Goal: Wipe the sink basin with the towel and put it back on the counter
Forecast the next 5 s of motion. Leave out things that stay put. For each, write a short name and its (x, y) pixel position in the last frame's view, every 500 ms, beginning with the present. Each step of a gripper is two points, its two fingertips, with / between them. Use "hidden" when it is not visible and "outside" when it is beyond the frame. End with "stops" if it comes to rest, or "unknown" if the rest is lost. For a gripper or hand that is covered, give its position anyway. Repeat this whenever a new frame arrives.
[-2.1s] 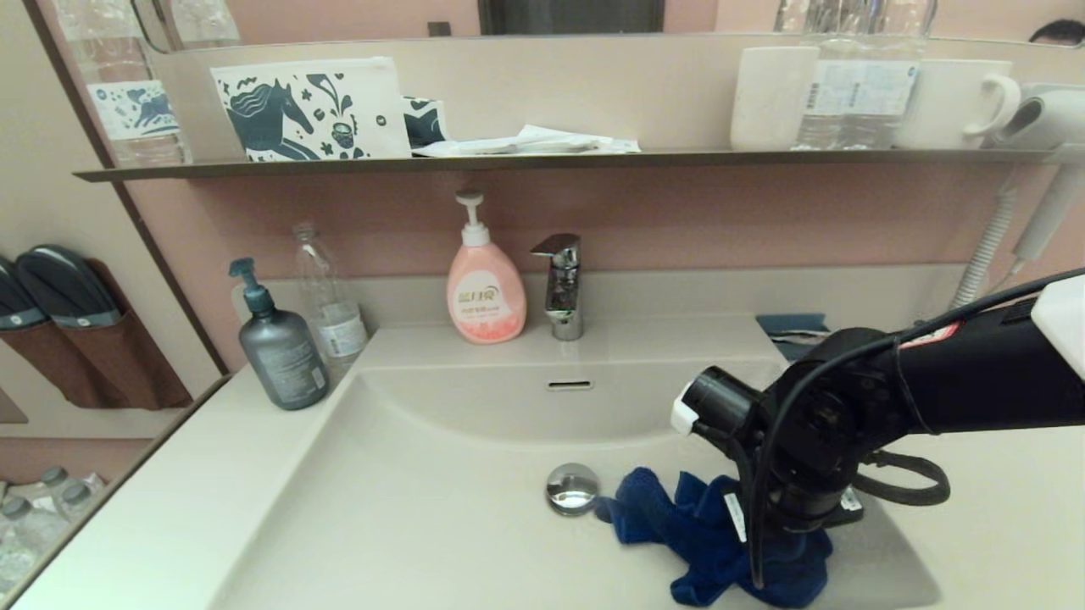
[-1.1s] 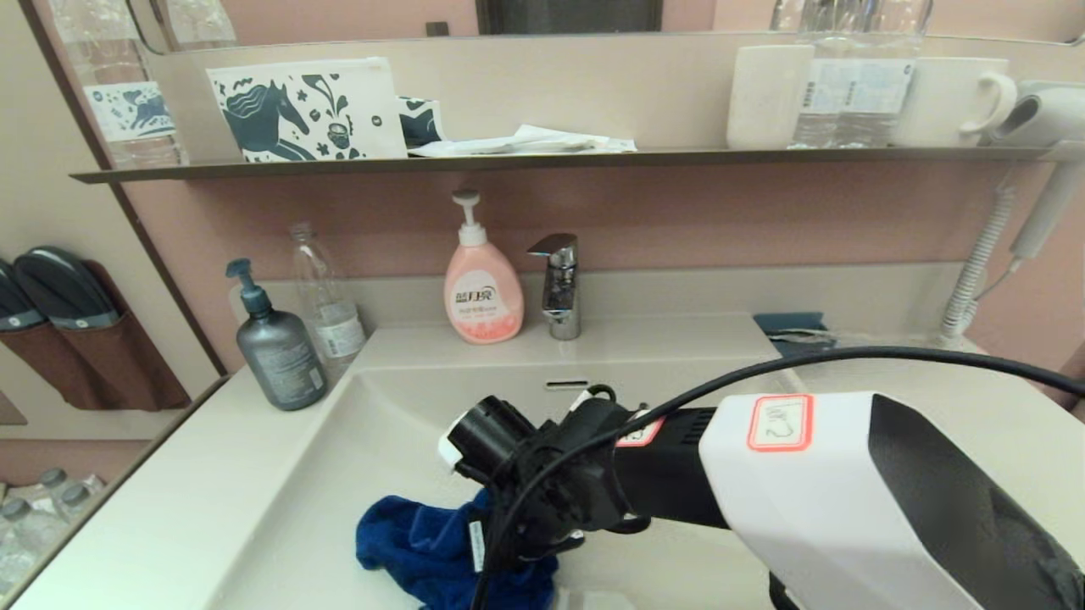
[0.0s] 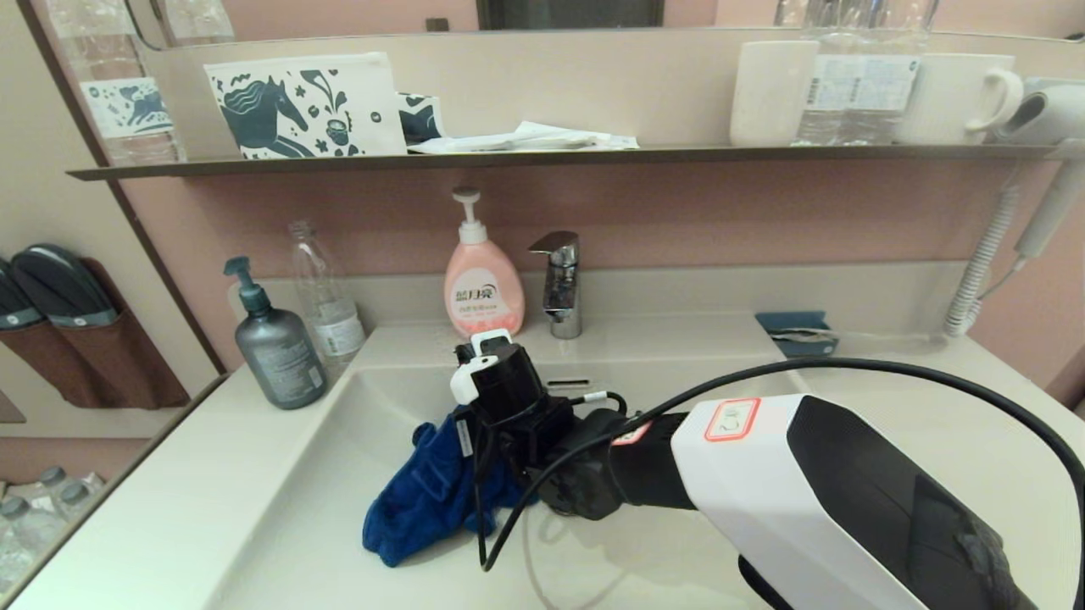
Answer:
blue towel: (441, 488) (485, 472) (536, 462) (567, 455) (570, 459) (562, 464) (561, 460) (560, 456) (563, 453) (569, 450) (575, 448)
robot's right gripper: (479, 394)/(483, 393) (521, 374)/(524, 373) (581, 371)/(584, 371) (628, 373)/(631, 372) (594, 397)/(597, 396) (523, 407)/(526, 406) (528, 401)/(530, 400) (566, 390)/(569, 390) (602, 399)/(605, 399) (631, 418)/(634, 417) (559, 439)/(562, 438)

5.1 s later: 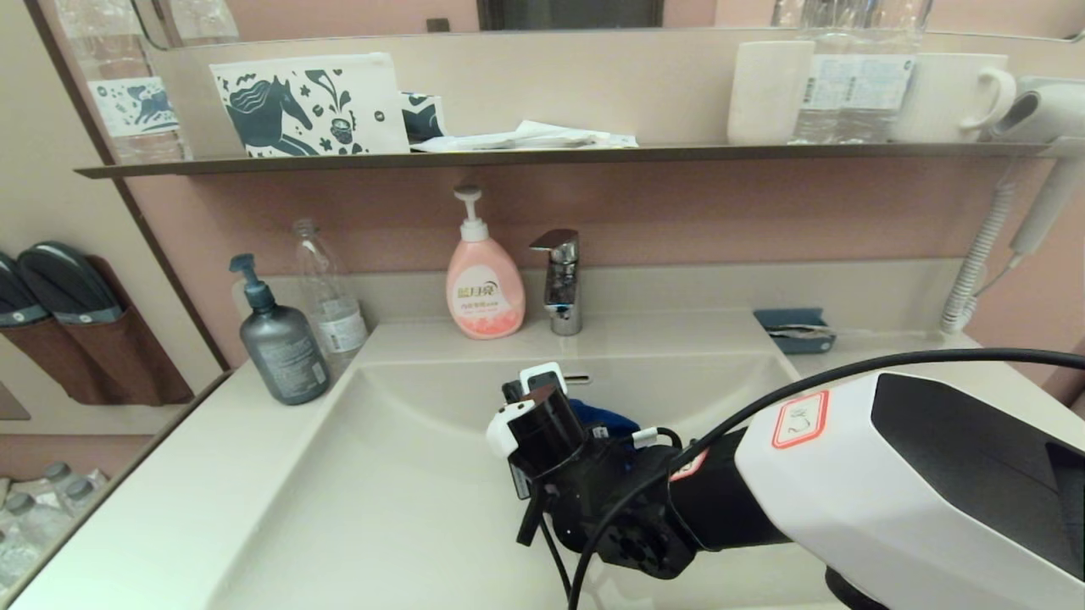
blue towel: (576, 447) (537, 418) (529, 412) (542, 423) (566, 424) (611, 419) (658, 414) (699, 420) (738, 427) (775, 430) (802, 436)
robot's right gripper: (539, 426)/(542, 425) (467, 374)/(471, 373) (470, 360)/(473, 358) (519, 357)/(523, 356) (578, 351)/(581, 350) (627, 361)/(630, 359) (689, 363)/(693, 362) (743, 370)/(746, 369) (802, 379)/(806, 378) (856, 377)/(861, 376) (841, 342)/(846, 341)

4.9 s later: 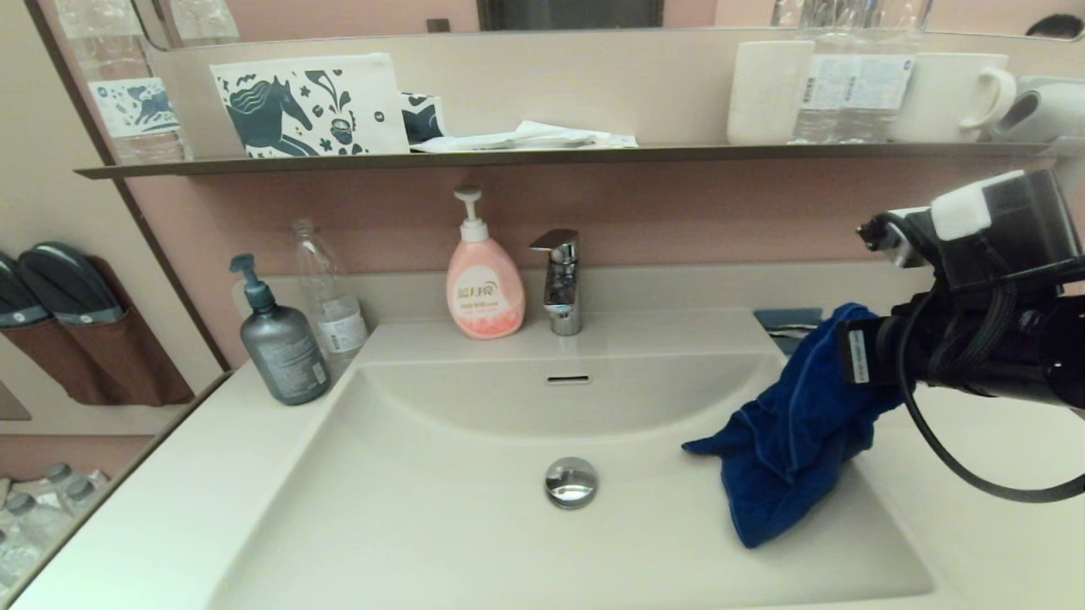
blue towel: (804, 424) (794, 514) (839, 544) (891, 537) (853, 508) (833, 459) (805, 459) (761, 490) (756, 506) (752, 521) (714, 532)
robot's right gripper: (842, 333)/(847, 333) (831, 460)/(836, 459) (975, 597)/(980, 594) (996, 549)/(1002, 547) (910, 463)/(915, 462) (899, 394)/(904, 393) (850, 383)/(855, 383) (753, 458)/(757, 457) (805, 510)/(809, 508) (792, 545)/(797, 544) (742, 558)/(746, 557)

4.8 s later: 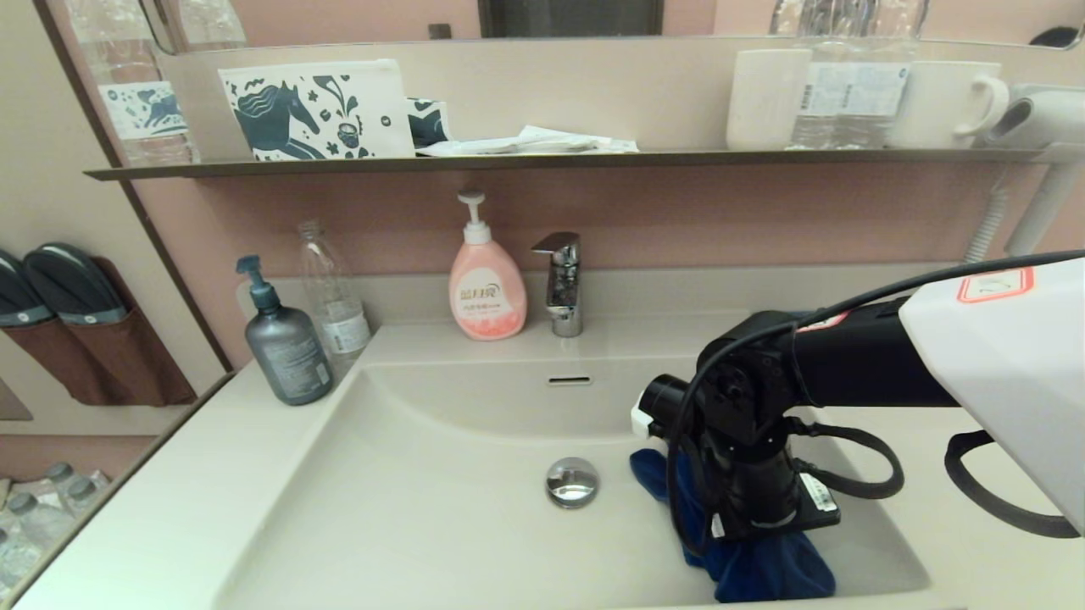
blue towel: (741, 530) (674, 534) (598, 541) (498, 549) (410, 552) (358, 555) (341, 557) (362, 526) (392, 510) (422, 494) (443, 483)
robot's right gripper: (763, 552)/(767, 551) (695, 563)/(699, 562) (600, 562)/(604, 562) (489, 547)/(493, 547) (351, 528)/(355, 527) (276, 561)/(281, 559) (260, 560)/(264, 557) (310, 481)/(313, 478) (386, 411)/(389, 409) (424, 395)/(427, 393) (414, 436)/(417, 434)

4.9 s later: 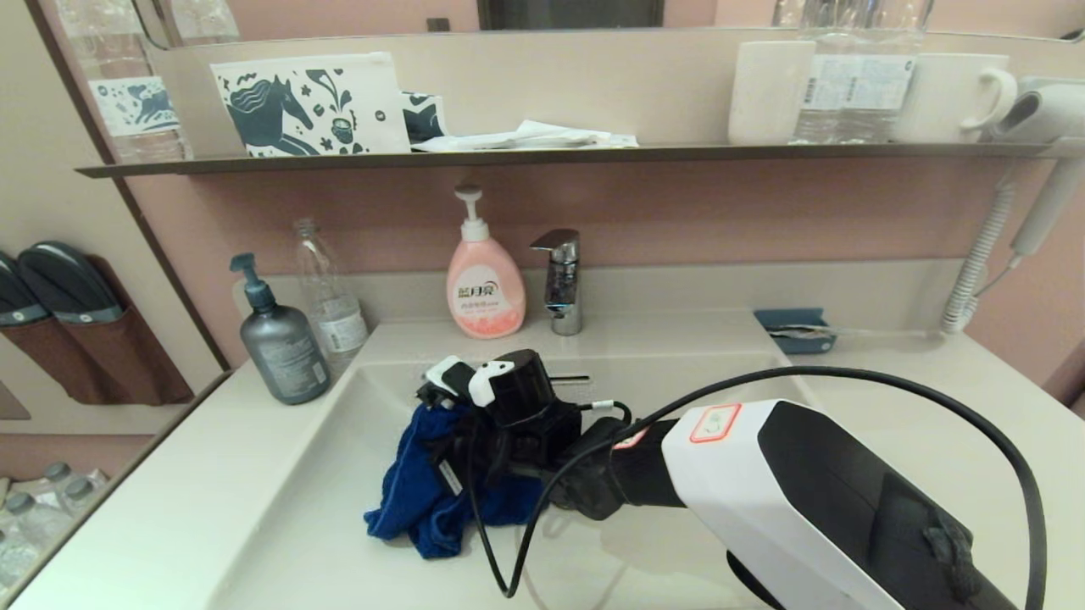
blue towel: (444, 483) (452, 476) (490, 462) (553, 465) (662, 489) (815, 511) (968, 499) (1042, 484) (1057, 447) (1049, 423) (1015, 419)
robot's right gripper: (420, 428)/(422, 426) (412, 428)/(415, 425) (499, 409)/(502, 407) (605, 441)/(608, 439) (719, 435)/(723, 432) (885, 430)/(890, 428) outside outside outside outside (1000, 292)/(1005, 293)

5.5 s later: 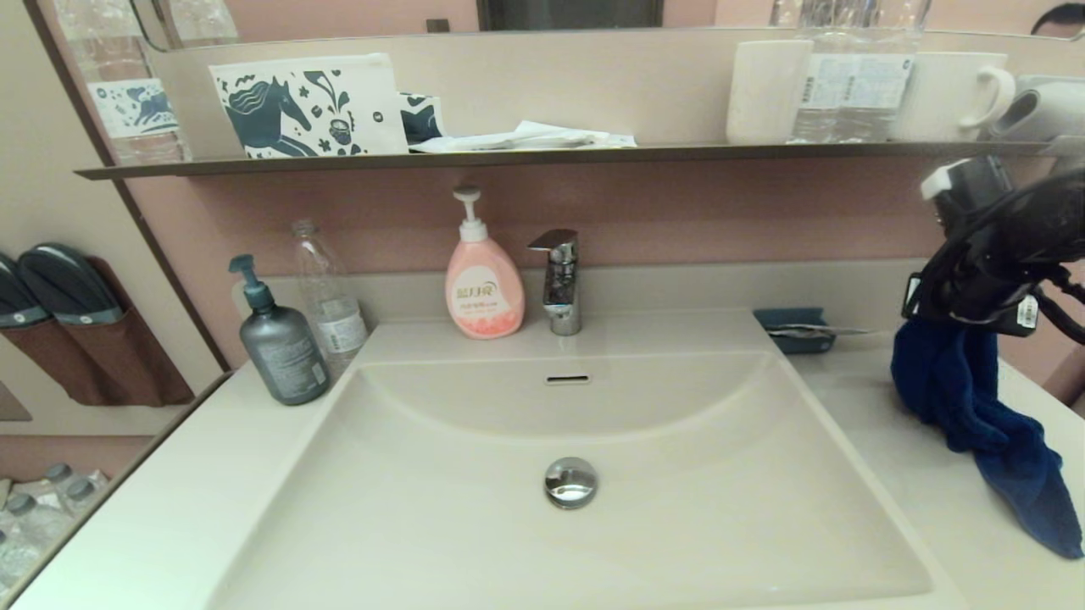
blue towel: (978, 419) (980, 442) stops
robot's right gripper: (926, 314)/(940, 316) (917, 367)/(992, 381) (998, 432)/outside outside outside outside outside outside outside outside outside

